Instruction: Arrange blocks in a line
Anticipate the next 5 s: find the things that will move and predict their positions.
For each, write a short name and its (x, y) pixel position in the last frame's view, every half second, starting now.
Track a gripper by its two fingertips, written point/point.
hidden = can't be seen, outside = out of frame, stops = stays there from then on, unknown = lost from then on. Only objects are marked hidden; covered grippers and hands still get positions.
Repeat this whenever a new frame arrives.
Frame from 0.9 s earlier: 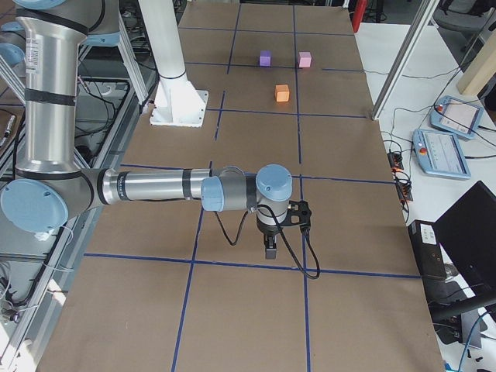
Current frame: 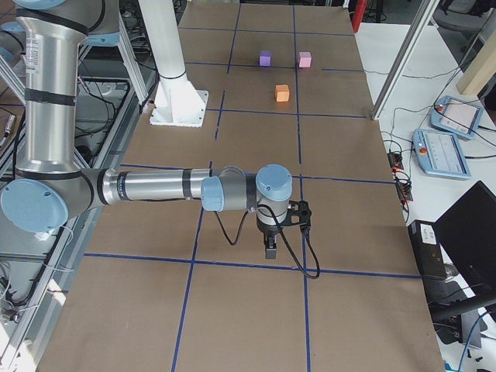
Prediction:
orange block: (282, 93) (282, 93) (282, 93) (282, 93) (282, 93) (282, 92) (281, 87) (283, 78) (286, 69) (288, 60) (288, 60)
right gripper: outside (291, 16)/(291, 11) (292, 50)/(292, 44) (291, 72)/(290, 66) (288, 86)/(287, 79) (285, 97)/(283, 90) (283, 91)/(282, 84) (285, 81)/(284, 75) (287, 71)/(286, 65) (289, 61)/(289, 55) (296, 36)/(295, 31)

